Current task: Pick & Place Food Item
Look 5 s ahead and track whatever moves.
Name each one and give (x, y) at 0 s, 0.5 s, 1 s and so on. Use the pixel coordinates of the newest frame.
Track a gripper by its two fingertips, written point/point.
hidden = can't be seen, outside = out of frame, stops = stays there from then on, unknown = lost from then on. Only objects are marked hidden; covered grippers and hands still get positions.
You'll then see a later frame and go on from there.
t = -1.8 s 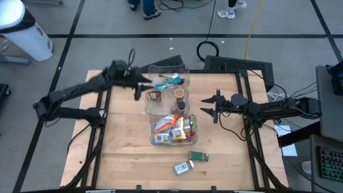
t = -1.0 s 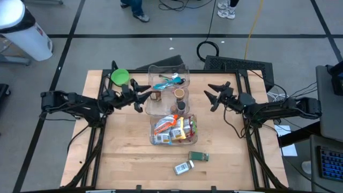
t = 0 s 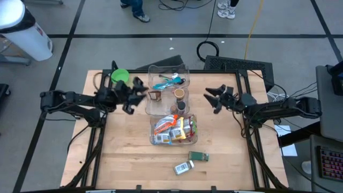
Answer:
robot's left gripper: (149, 89)/(147, 95) (156, 104)/(154, 111) (155, 114)/(154, 122) (164, 133)/(163, 142) (181, 139)/(181, 148) (184, 141)/(184, 149) (184, 138)/(184, 147) stops
robot's right gripper: (204, 93)/(205, 88) (193, 120)/(193, 112) (199, 145)/(198, 136) (201, 150)/(200, 142) (206, 158)/(206, 150) (207, 162)/(205, 154) (207, 160)/(206, 152) (204, 160)/(203, 153) (203, 161)/(202, 154) (203, 160)/(203, 153) (205, 158)/(204, 151)

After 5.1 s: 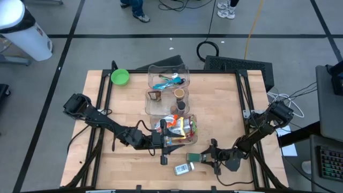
green spice jar: (196, 158) (196, 159) (197, 159) (198, 158) (198, 158) (197, 157) (196, 157) (197, 157) (200, 150) (198, 139) (193, 125)
robot's left gripper: (185, 137)/(185, 145) (185, 137)/(185, 145) (185, 137)/(185, 145) (185, 137)/(185, 145) (185, 137)/(185, 145) (185, 137)/(185, 145) (185, 137)/(185, 145) (185, 137)/(185, 145) (186, 135)/(186, 143) (186, 133)/(187, 141) (188, 118)/(190, 130)
robot's right gripper: (205, 159)/(204, 151) (206, 159)/(205, 152) (205, 160)/(205, 153) (206, 161)/(205, 151) (205, 161)/(203, 150) (203, 159)/(202, 149) (202, 160)/(201, 151) (202, 160)/(201, 153) (207, 152)/(206, 145) (205, 141)/(203, 132) (200, 128)/(199, 120)

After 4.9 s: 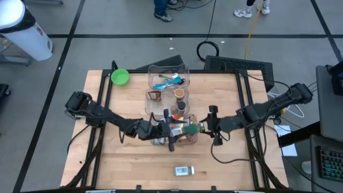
green spice jar: (193, 129) (192, 113) (189, 112) (188, 110) (187, 109) (187, 109) (189, 113) (190, 114) (191, 113) stops
robot's left gripper: (188, 122)/(190, 133) (189, 109)/(192, 124) (187, 100)/(191, 115) (187, 103)/(189, 116) (185, 104)/(187, 113) (186, 104)/(187, 113) (188, 109)/(188, 118) (188, 109)/(189, 118) (189, 108)/(190, 117) (192, 110)/(192, 119) (191, 110)/(191, 119)
robot's right gripper: (200, 132)/(200, 124) (198, 116)/(198, 108) (195, 115)/(194, 107) (193, 111)/(192, 103) (193, 111)/(193, 103) (193, 111)/(192, 102) (197, 113)/(196, 100) (198, 117)/(197, 104) (199, 120)/(197, 107) (196, 120)/(194, 107) (194, 119)/(193, 109)

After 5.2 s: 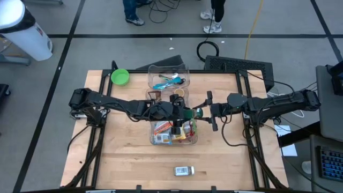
green spice jar: (193, 114) (192, 107) (190, 99) (189, 92) (181, 91) (174, 90) (170, 90) (169, 93) (169, 96) stops
robot's left gripper: (191, 109)/(191, 119) (192, 105)/(193, 117) (186, 95)/(187, 108) (172, 86)/(171, 100) (167, 72)/(168, 82) (160, 69)/(160, 78) (160, 69)/(160, 78) (159, 71)/(160, 79) (160, 73)/(160, 81) stops
robot's right gripper: (194, 118)/(193, 109) (194, 112)/(194, 104) (199, 99)/(201, 92) (190, 96)/(191, 89) (178, 93)/(178, 86) (169, 96)/(168, 89) (167, 93)/(167, 86) (168, 95)/(168, 89) (168, 99)/(167, 93) (168, 100)/(167, 94) (168, 97)/(167, 88)

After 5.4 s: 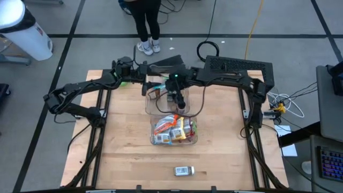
robot's left gripper: (161, 75)/(161, 84) (163, 69)/(163, 78) (171, 94)/(169, 104) (175, 127)/(173, 138) (189, 157)/(188, 170) (191, 165)/(193, 177) (186, 167)/(188, 177) (180, 161)/(182, 171) (182, 158)/(183, 168) stops
robot's right gripper: (168, 96)/(166, 86) (181, 93)/(182, 82) (191, 108)/(191, 96) (197, 126)/(194, 114) (207, 161)/(202, 149) (203, 173)/(198, 161) (196, 172)/(193, 161) (194, 177)/(190, 165) (190, 171)/(188, 160) (191, 170)/(189, 159) (190, 173)/(187, 162)

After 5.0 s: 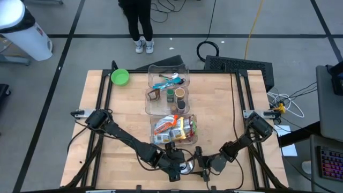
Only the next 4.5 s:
white-capped spice bottle: (184, 167) (187, 163) (189, 158) (193, 145) (197, 143) (198, 141) (197, 140) (198, 138) (199, 134) (200, 131)
robot's left gripper: (183, 157)/(184, 168) (183, 157)/(184, 167) (186, 161)/(187, 171) (193, 138)/(195, 148) (195, 141)/(196, 151) (197, 138)/(199, 148) (199, 137)/(200, 146) (199, 135)/(200, 144) (202, 125)/(203, 136) (206, 124)/(207, 135)
robot's right gripper: (190, 173)/(187, 162) (189, 172)/(187, 164) (195, 162)/(193, 154) (198, 149)/(196, 141) (200, 146)/(198, 138) (200, 144)/(198, 136) (199, 144)/(197, 136) (203, 144)/(199, 131) (206, 142)/(201, 125) (202, 137)/(198, 120)

